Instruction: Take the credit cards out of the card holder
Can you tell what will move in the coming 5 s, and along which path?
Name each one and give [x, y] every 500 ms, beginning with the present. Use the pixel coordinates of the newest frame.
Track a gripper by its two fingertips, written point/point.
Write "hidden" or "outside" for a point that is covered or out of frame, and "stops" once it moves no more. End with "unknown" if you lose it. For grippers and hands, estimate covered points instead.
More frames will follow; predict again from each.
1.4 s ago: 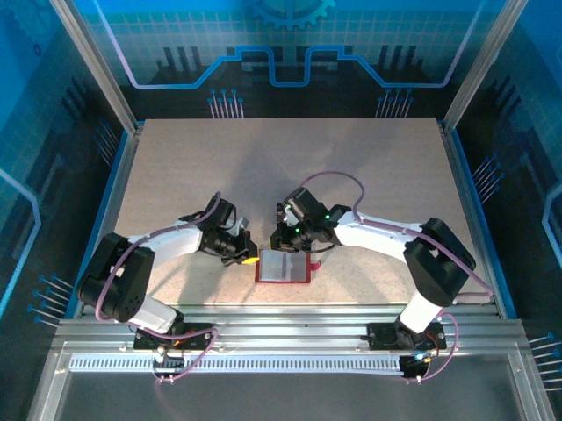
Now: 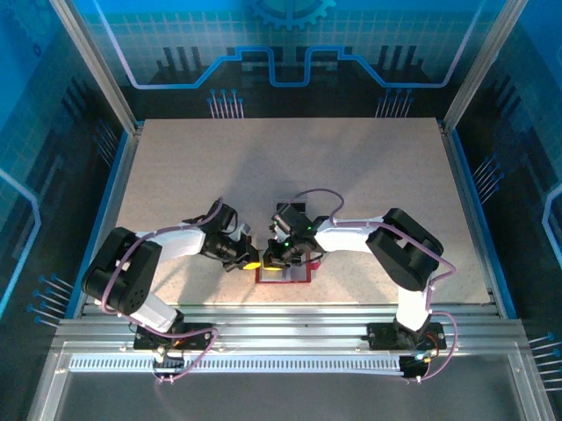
robot's right gripper: [266, 267]/[267, 267] [267, 268]/[269, 268] [272, 268]/[274, 268] [273, 268]/[274, 268] [273, 267]/[279, 268] [275, 263]/[287, 263] [280, 264]/[295, 263] [271, 269]/[274, 269] [277, 269]/[280, 269] [281, 269]/[284, 269] [282, 268]/[285, 269]

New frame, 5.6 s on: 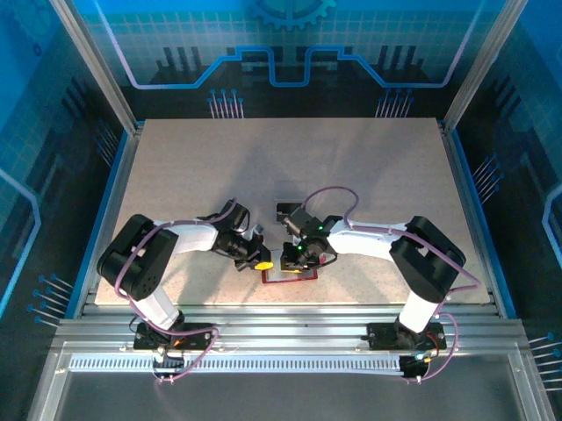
robot's left gripper: [272, 265]/[272, 265] [272, 265]/[272, 265] [271, 265]/[271, 265] [270, 265]/[271, 264] [270, 263]/[275, 259] [272, 262]/[277, 258] [273, 262]/[279, 258] [278, 260]/[282, 256] [283, 260]/[289, 255] [298, 257]/[307, 251] [303, 263]/[314, 257]
robot's right gripper: [285, 269]/[290, 269] [287, 266]/[291, 266] [289, 267]/[291, 267] [292, 270]/[294, 270] [292, 270]/[294, 270] [292, 269]/[294, 270] [292, 269]/[294, 270] [292, 269]/[294, 270] [307, 254]/[310, 255] [333, 251]/[336, 252] [335, 255]/[338, 256]

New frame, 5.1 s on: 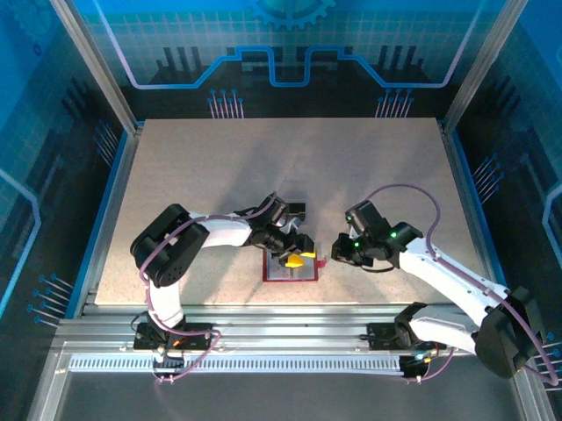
robot's left gripper: [303, 263]/[315, 256] [298, 255]/[309, 249] [276, 262]/[283, 258] [276, 264]/[280, 262] [275, 265]/[279, 263] [275, 265]/[279, 263] [275, 265]/[279, 263] [274, 266]/[278, 264] [273, 265]/[278, 263] [271, 267]/[273, 266] [269, 267]/[269, 267]
robot's right gripper: [335, 255]/[338, 256] [321, 258]/[325, 259] [298, 258]/[301, 259] [289, 259]/[292, 260] [286, 260]/[289, 261] [286, 261]/[289, 262] [287, 262]/[290, 263] stops

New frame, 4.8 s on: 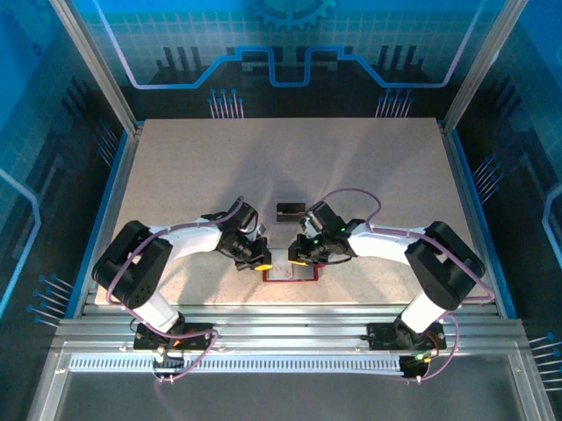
pale pink credit card: [284, 264] [284, 264] [284, 264] [284, 264] [284, 264] [291, 263] [294, 262] [293, 261] [294, 262] [298, 259] [300, 251]
robot's right gripper: [290, 259]/[293, 260] [291, 262]/[294, 263] [290, 264]/[293, 265] [289, 264]/[292, 266] [292, 264]/[292, 264] [300, 263]/[300, 263] [306, 262]/[306, 262] [299, 258]/[301, 259] [298, 258]/[299, 259] [304, 256]/[304, 256] [306, 242]/[306, 242]

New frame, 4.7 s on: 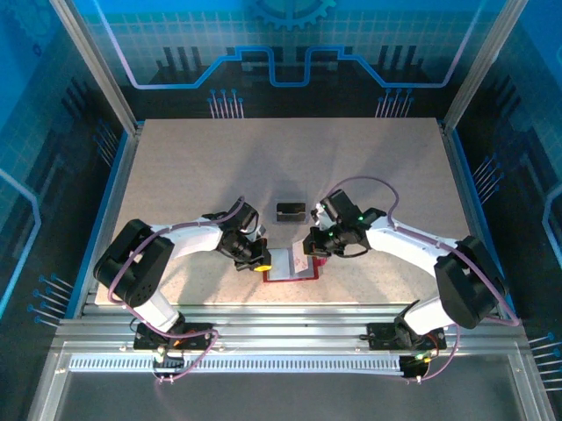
pale pink credit card: [300, 256] [299, 248] [298, 241] [295, 228] [294, 211] [292, 195] [292, 201] stops
robot's left gripper: [269, 267]/[270, 267] [268, 262]/[272, 260] [260, 257]/[266, 255] [247, 253]/[252, 250] [244, 257]/[249, 254] [243, 257]/[248, 254] [242, 258]/[247, 255] [242, 258]/[247, 255] [242, 258]/[247, 255] [243, 258]/[249, 254] [250, 257]/[253, 255]
robot's right gripper: [305, 252]/[305, 252] [307, 243]/[307, 243] [307, 247]/[307, 247] [294, 221]/[294, 221] [290, 193]/[290, 193] [290, 194]/[290, 194] [290, 202]/[290, 202] [290, 207]/[290, 204] [289, 196]/[290, 190] [291, 198]/[293, 191] [294, 211]/[298, 207]

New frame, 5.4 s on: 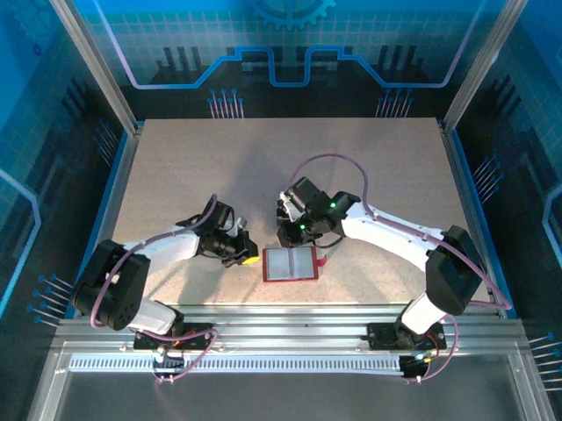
robot's left gripper: [259, 258]/[259, 257] [266, 260]/[266, 260] [265, 266]/[265, 266] [265, 266]/[265, 266] [264, 268]/[264, 268] [264, 268]/[264, 268] [265, 264]/[265, 264] [273, 259]/[273, 259] [273, 264]/[273, 264] stops
robot's right gripper: [282, 241]/[287, 240] [274, 256]/[277, 256] [274, 260]/[277, 261] [273, 266]/[276, 266] [276, 268]/[278, 268] [278, 269]/[280, 269] [280, 268]/[283, 269] [283, 268]/[285, 268] [283, 268]/[285, 268] [286, 266]/[291, 266] [284, 264]/[292, 264]

